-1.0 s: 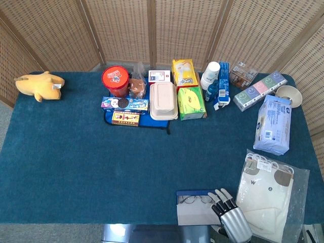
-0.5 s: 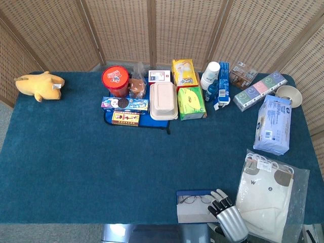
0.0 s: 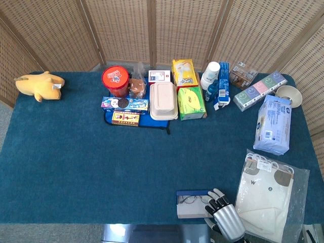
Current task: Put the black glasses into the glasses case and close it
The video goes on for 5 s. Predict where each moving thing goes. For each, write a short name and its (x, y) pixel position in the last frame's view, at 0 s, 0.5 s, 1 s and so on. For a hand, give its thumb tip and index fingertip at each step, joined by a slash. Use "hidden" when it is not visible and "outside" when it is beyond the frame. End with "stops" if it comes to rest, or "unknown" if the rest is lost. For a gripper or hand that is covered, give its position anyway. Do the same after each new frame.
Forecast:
blue glasses case: (197, 205) (197, 204) (196, 202) (193, 197) (192, 194) (192, 193) (192, 190) stops
black glasses: (196, 199) (195, 197) (194, 196) (192, 194) hidden hidden hidden hidden hidden hidden hidden
right robot hand: (205, 218)/(204, 198) (205, 219)/(203, 198) (204, 217)/(202, 196) (200, 210)/(198, 191) (199, 201)/(195, 188) (198, 193)/(193, 183) (196, 188)/(191, 178) (197, 190)/(192, 178) (195, 200)/(184, 177) (195, 200)/(183, 176) (195, 197)/(183, 174)

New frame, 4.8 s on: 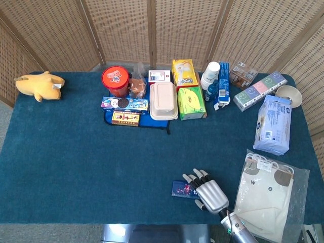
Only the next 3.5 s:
blue glasses case: (192, 190) (191, 184) (189, 177) (188, 164) stops
right robot hand: (196, 200)/(183, 175) (194, 193)/(183, 172) (192, 185)/(183, 168) (190, 172)/(181, 155) (192, 171)/(182, 148) (213, 170)/(206, 140) (249, 173)/(249, 147) (259, 178)/(263, 155)
left robot hand: outside outside outside outside outside (14, 179)/(5, 155) (22, 181)/(14, 160) (21, 184)/(14, 162)

